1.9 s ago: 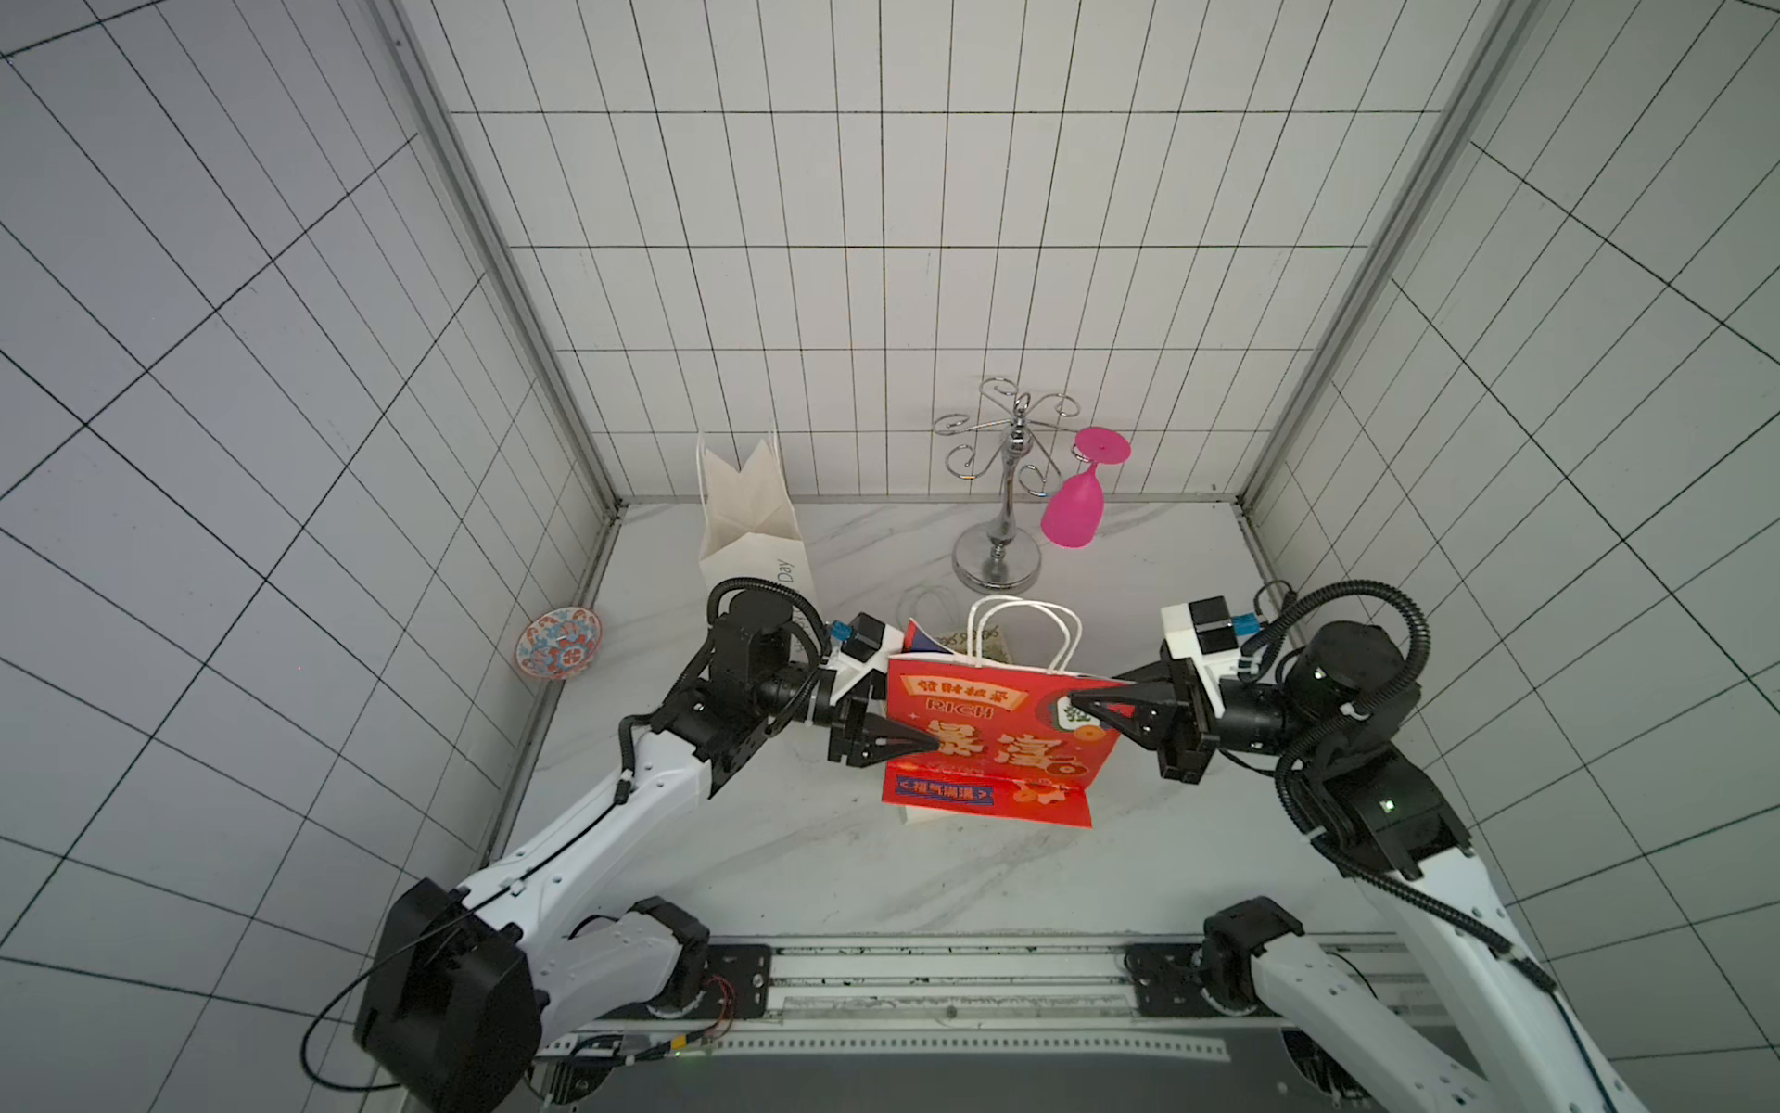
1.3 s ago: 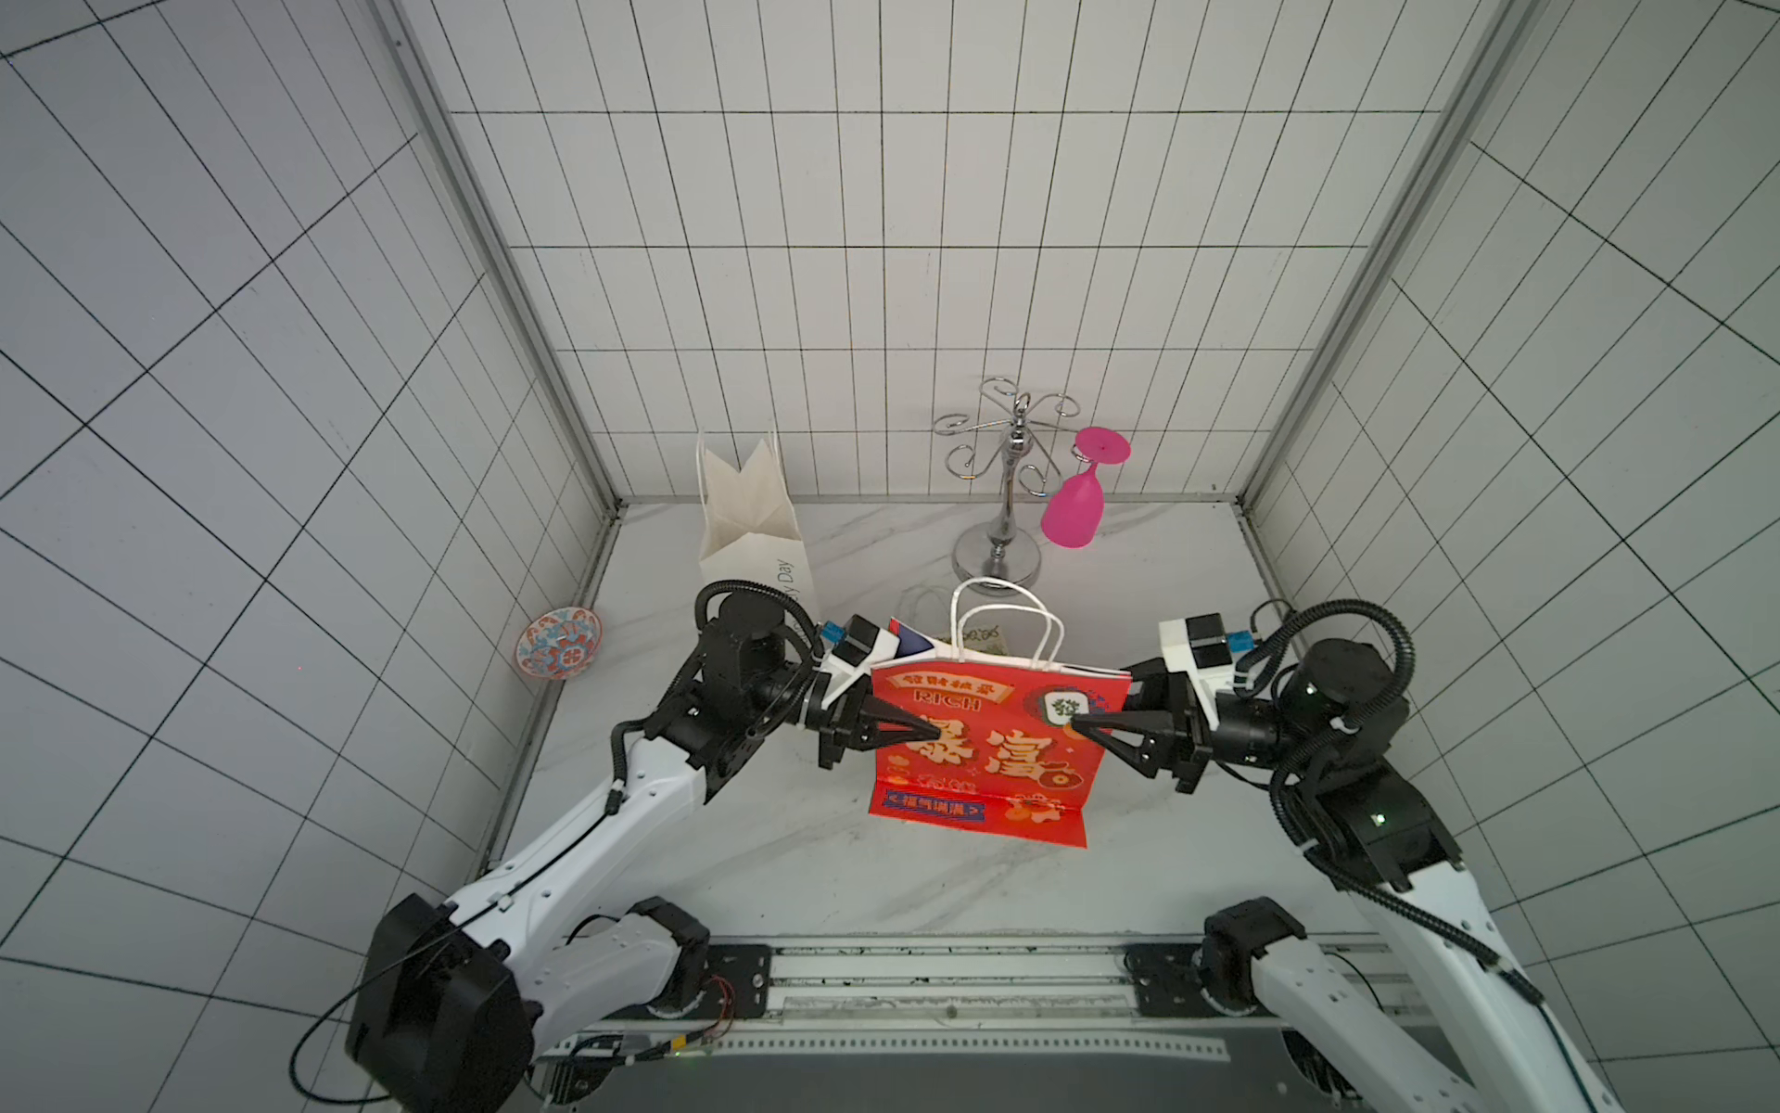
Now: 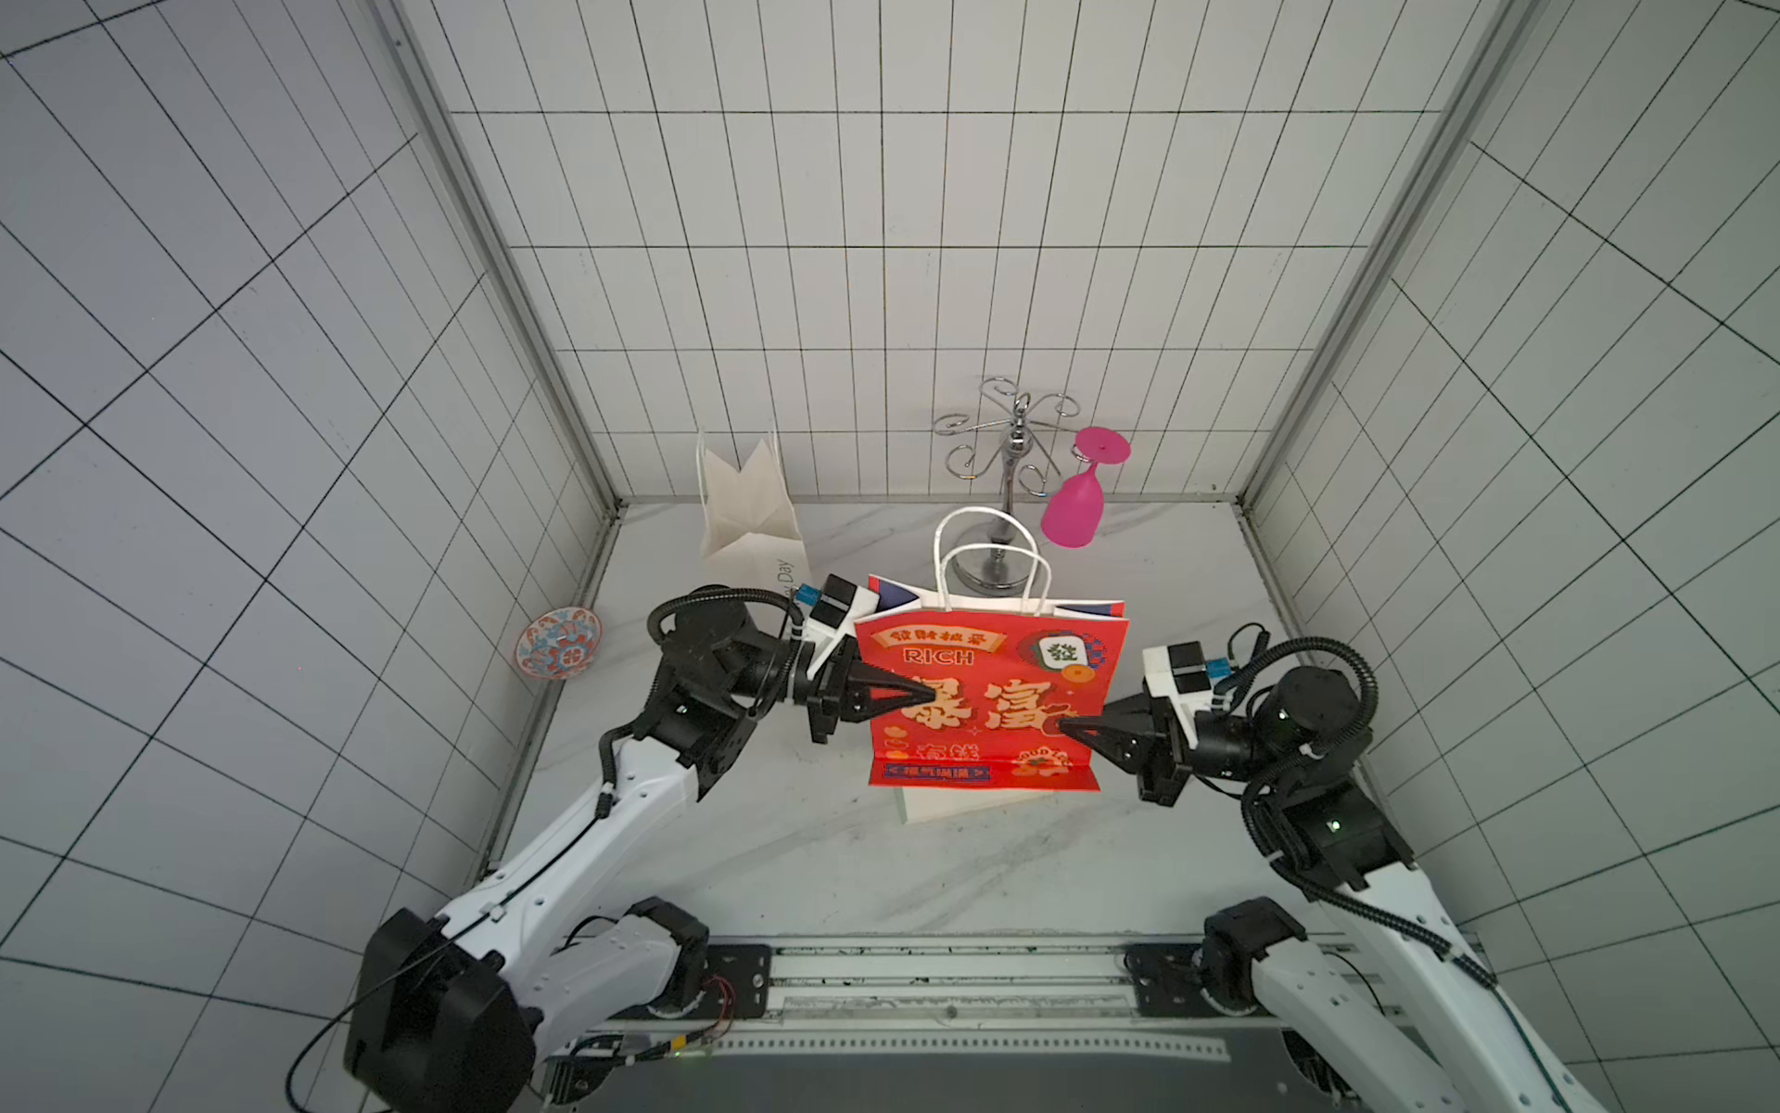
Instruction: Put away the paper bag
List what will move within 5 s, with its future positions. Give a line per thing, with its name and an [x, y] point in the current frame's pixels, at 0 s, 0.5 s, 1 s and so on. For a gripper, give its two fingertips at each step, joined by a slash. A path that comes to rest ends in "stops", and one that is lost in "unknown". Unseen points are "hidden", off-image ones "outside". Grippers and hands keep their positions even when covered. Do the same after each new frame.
red paper gift bag: [990, 684] [990, 679] [971, 651] [976, 659] [984, 659] [1008, 641] [1023, 626] [1027, 628] [1021, 642] stops
left gripper: [937, 696]/[929, 687] [934, 684]/[926, 679] [921, 665]/[912, 659] [926, 678]/[917, 673] [929, 687]/[920, 681] [898, 682]/[879, 609] [916, 733]/[903, 655] [930, 762]/[919, 686] [931, 755]/[919, 706] [931, 736]/[924, 728] [934, 716]/[926, 710]
right gripper: [1057, 723]/[1071, 715] [1065, 737]/[1079, 721] [1096, 712]/[1138, 668] [1057, 744]/[1077, 683] [1046, 730]/[1058, 721] [1067, 732]/[1078, 726] [1066, 732]/[1077, 728] [1068, 740]/[1080, 736] [1074, 743]/[1085, 739] [1072, 726]/[1083, 722] [1066, 723]/[1077, 718]

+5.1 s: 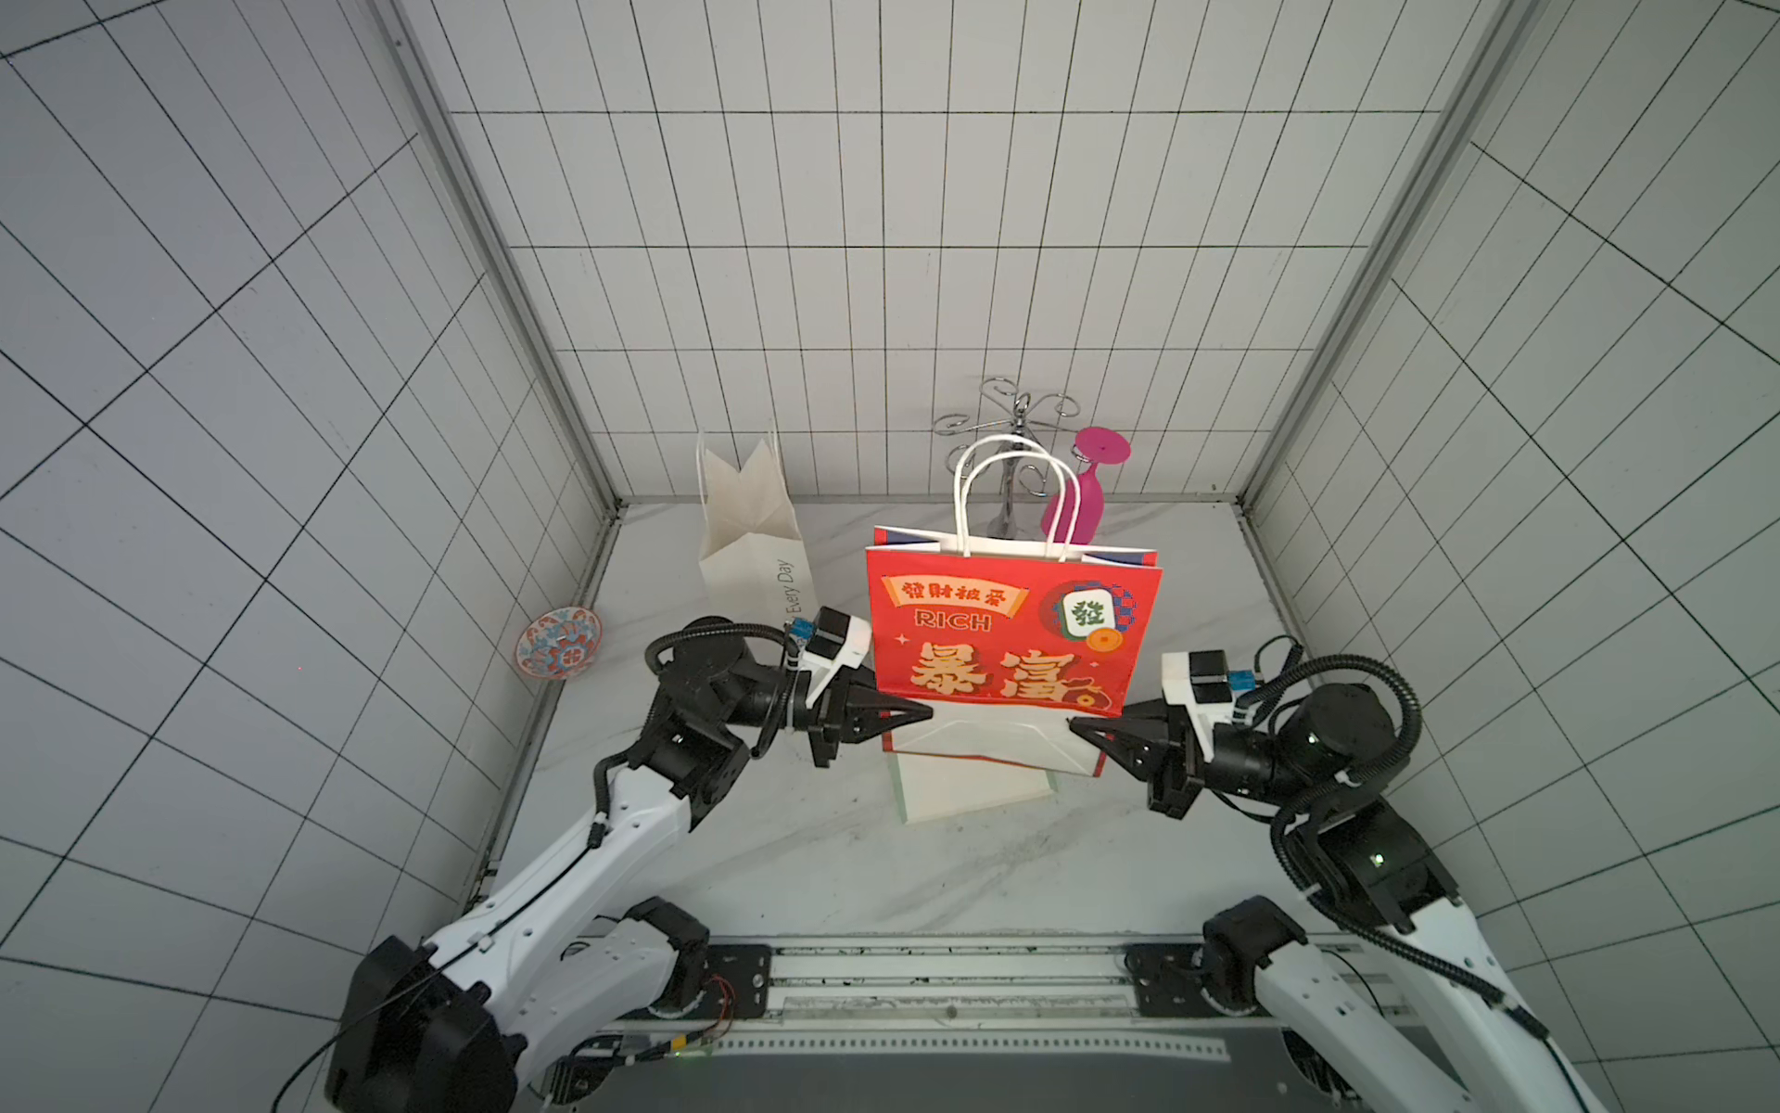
left gripper: [934, 712]/[926, 707] [934, 707]/[926, 701] [931, 697]/[922, 691] [927, 674]/[919, 667] [926, 703]/[911, 658] [926, 736]/[907, 672] [926, 717]/[915, 695] [926, 711]/[918, 705] stops
right gripper: [1065, 723]/[1076, 718] [1062, 729]/[1074, 723] [1060, 735]/[1072, 729] [1058, 737]/[1069, 732] [1053, 737]/[1064, 732] [1047, 736]/[1061, 726] [1042, 733]/[1064, 712] [1037, 718]/[1061, 701] [1039, 707]/[1061, 692] [1041, 696]/[1063, 681] [1045, 676]/[1065, 666]

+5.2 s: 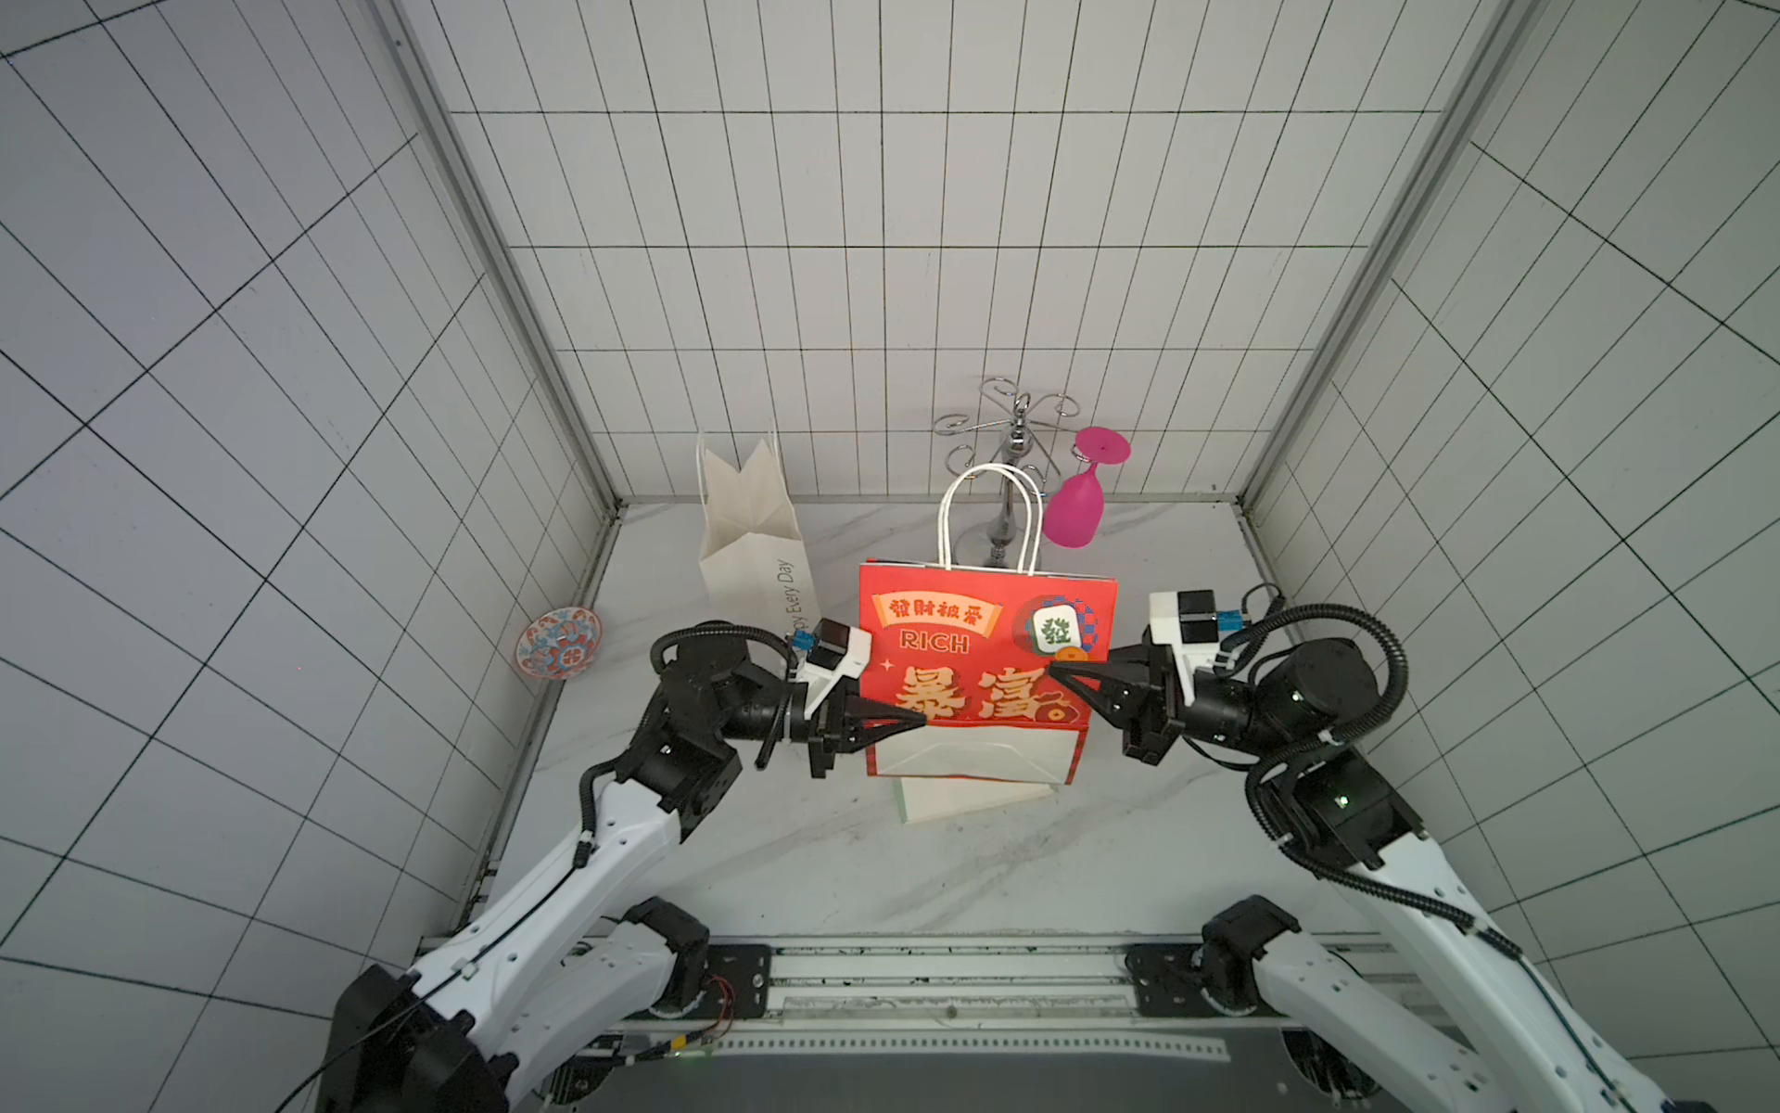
red paper gift bag: [982, 665] [987, 678] [985, 679] [980, 682] [975, 697] [971, 712] stops
left gripper: [926, 721]/[918, 715] [927, 730]/[919, 722] [929, 728]/[921, 721] [932, 723]/[921, 715] [939, 723]/[921, 709] [947, 723]/[921, 702] [922, 706]/[895, 677] [849, 664]/[831, 624] [775, 621]/[767, 572] [731, 582]/[725, 532] [731, 548]/[717, 514]
right gripper: [1046, 668]/[1065, 659] [1054, 646]/[1076, 632] [1067, 629]/[1092, 597] [1094, 617]/[1120, 574] [1123, 616]/[1159, 585] [1153, 615]/[1198, 595] [1145, 622]/[1191, 608] [1081, 638]/[1117, 624] [1017, 655]/[1043, 641] [982, 665]/[1001, 651] [989, 663]/[1008, 649]

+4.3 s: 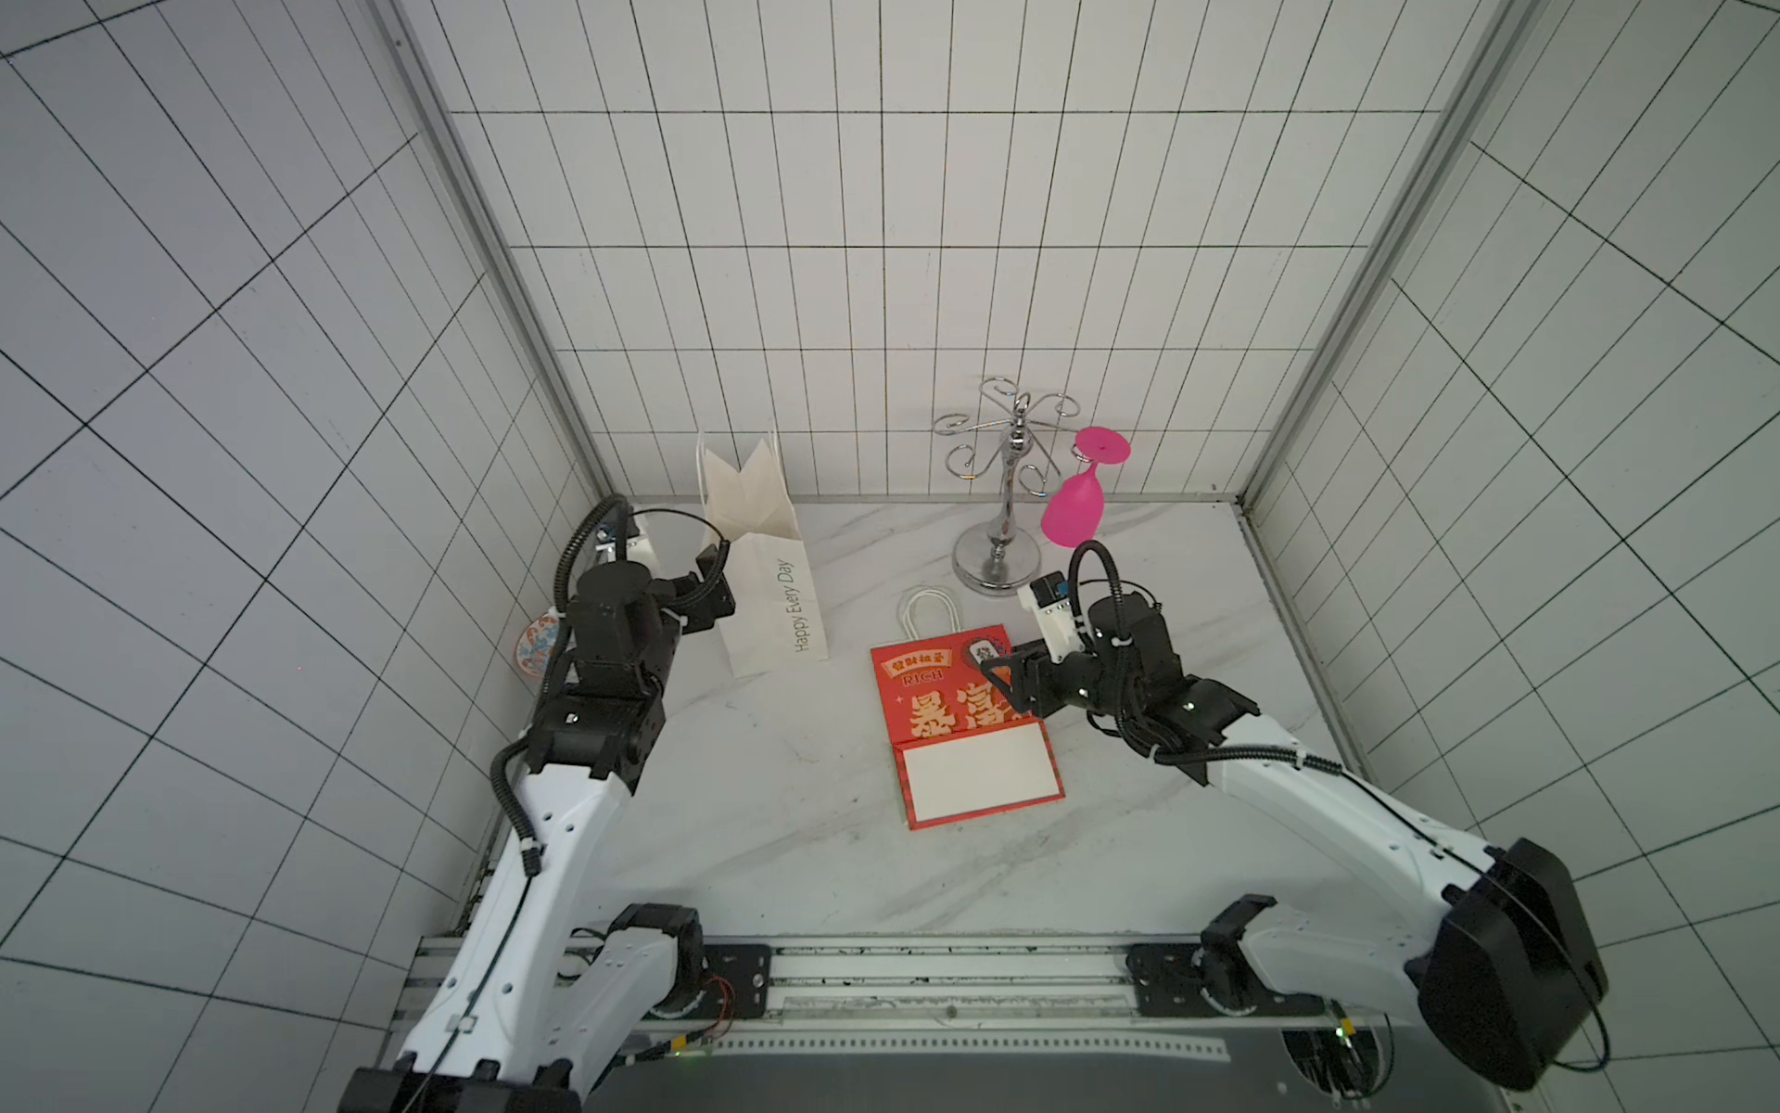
white printed paper bag: [759, 562] [759, 562] [759, 562] [757, 563] [752, 565] [748, 568] [781, 585] [798, 602] [792, 618] stops
left gripper: [731, 595]/[729, 540] [731, 562]/[721, 521] [731, 528]/[712, 503] [729, 518]/[708, 498] [725, 523]/[706, 504] [720, 529]/[704, 509] [745, 567]/[731, 549] [763, 597]/[752, 580] [772, 615]/[761, 598] [779, 622]/[768, 603] [776, 607]/[754, 559]
right gripper: [979, 665]/[998, 651] [986, 664]/[1005, 650] [993, 663]/[1012, 649] [1000, 660]/[1018, 646] [1006, 655]/[1024, 643] [1012, 651]/[1029, 640] [1005, 660]/[1024, 649] [992, 673]/[1013, 657] [969, 693]/[994, 665] [945, 710]/[976, 671] [922, 709]/[954, 672]

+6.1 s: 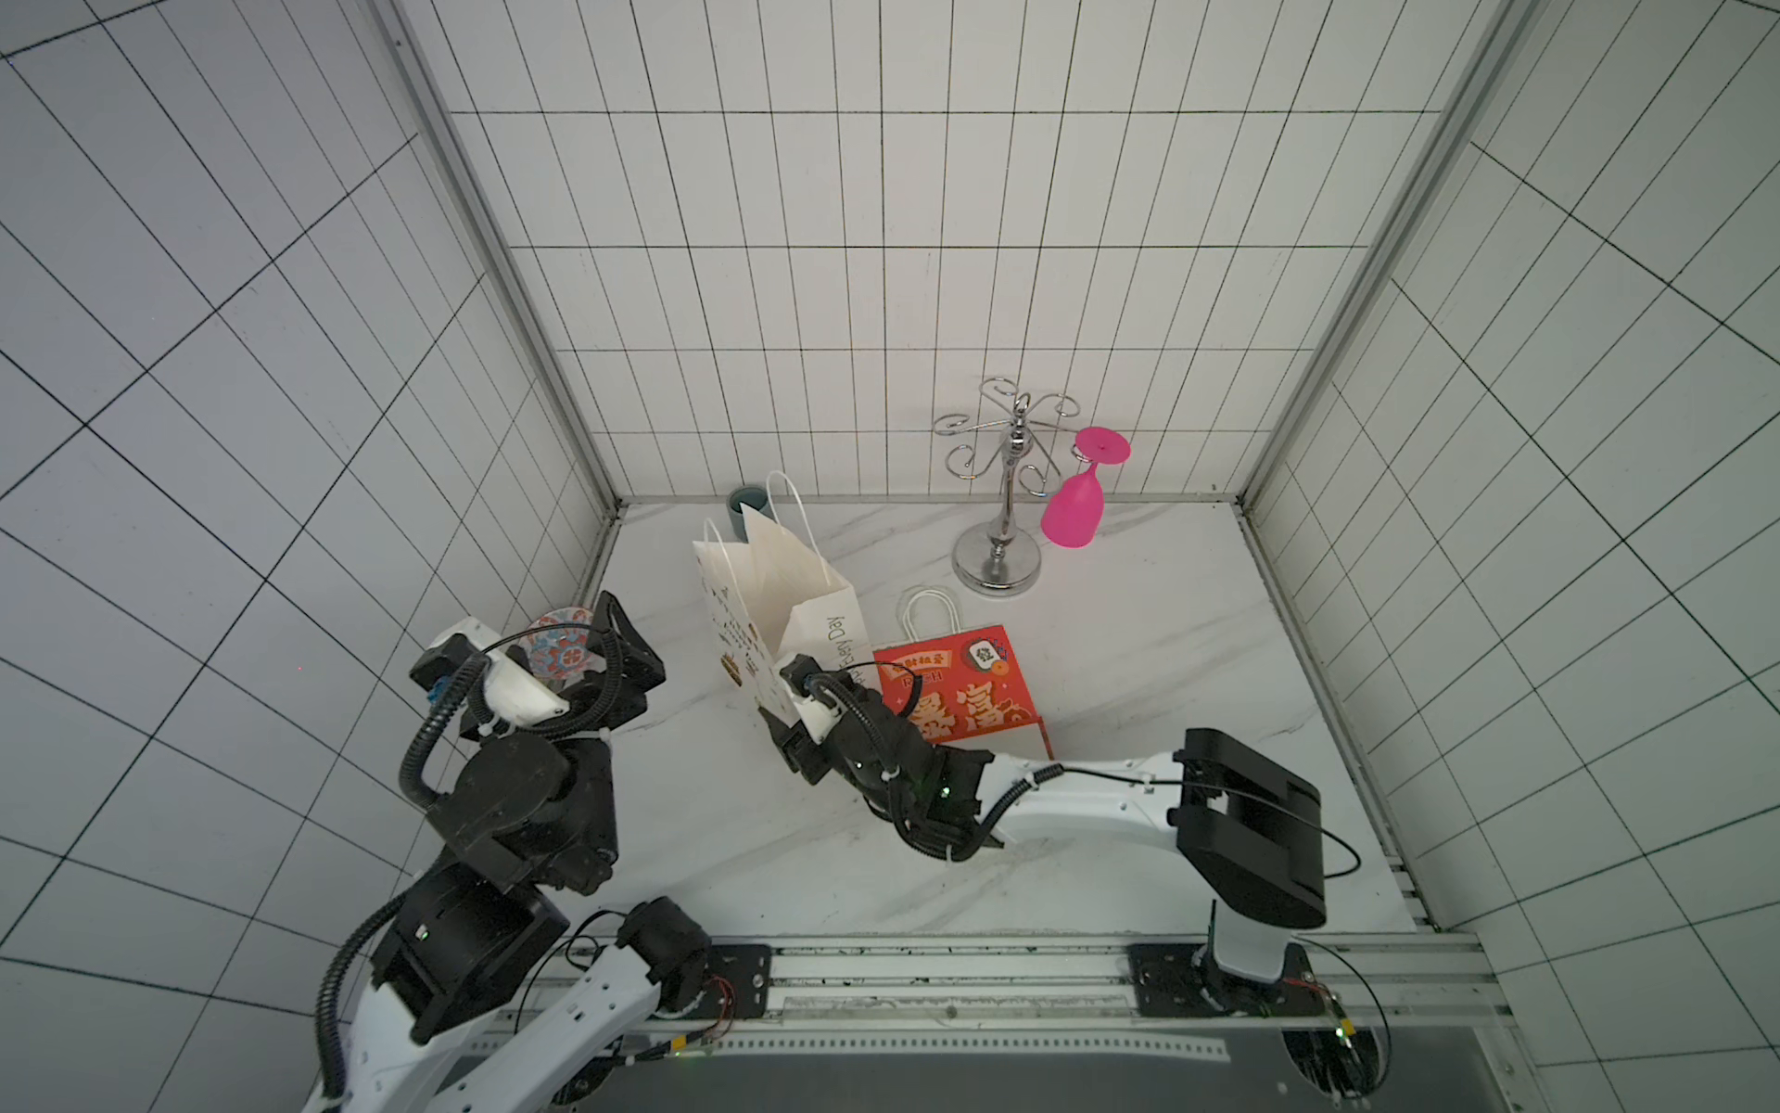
white printed paper bag: [784, 626] [777, 629] [763, 653] [793, 679] [877, 687] [922, 721] stops
left gripper: [662, 676]/[606, 590] [669, 682]/[613, 599] [674, 684]/[618, 602] [684, 688]/[633, 607] [714, 698]/[677, 614] [789, 736]/[791, 648] [849, 740]/[851, 672] [907, 729]/[868, 686] [907, 752]/[868, 708] stops
right gripper: [759, 707]/[773, 687] [782, 698]/[791, 678] [808, 696]/[819, 684] [877, 699]/[889, 691] [965, 707]/[977, 701] [1001, 755]/[1018, 735] [1007, 780]/[1036, 733] [1012, 778]/[1042, 728] [1002, 766]/[1033, 716] stops

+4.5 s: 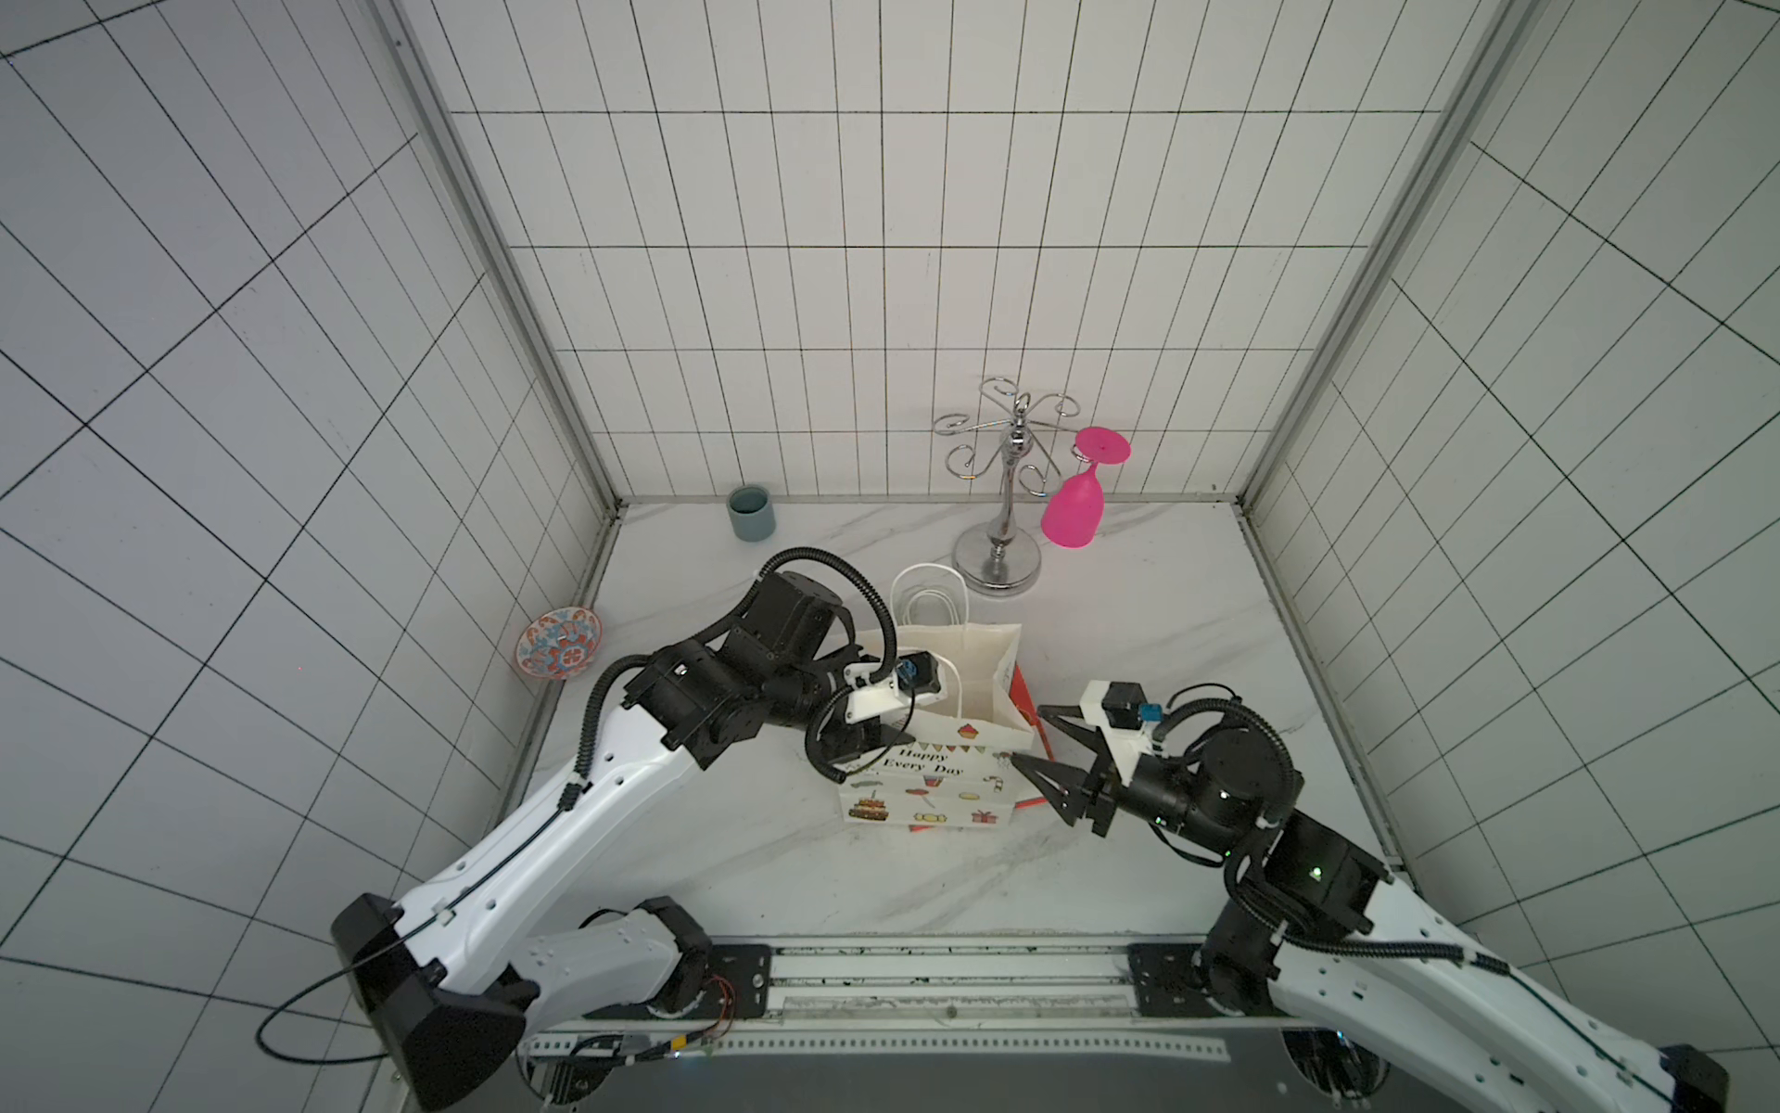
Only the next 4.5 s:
left gripper: [901, 746]/[871, 707] [900, 745]/[873, 707] [899, 743]/[875, 707] [898, 742]/[876, 705] [895, 747]/[873, 711] [892, 757]/[871, 719] [890, 766]/[872, 726] [888, 775]/[873, 733] stops
right gripper: [1010, 757]/[1037, 707] [1010, 761]/[1032, 708] [1010, 766]/[1026, 709] [1015, 767]/[1033, 721] [1058, 735]/[1071, 715] [1074, 721]/[1082, 707] [1051, 736]/[1059, 712] [1028, 751]/[1036, 717] [1028, 734]/[1036, 720] [1056, 754]/[1077, 705]

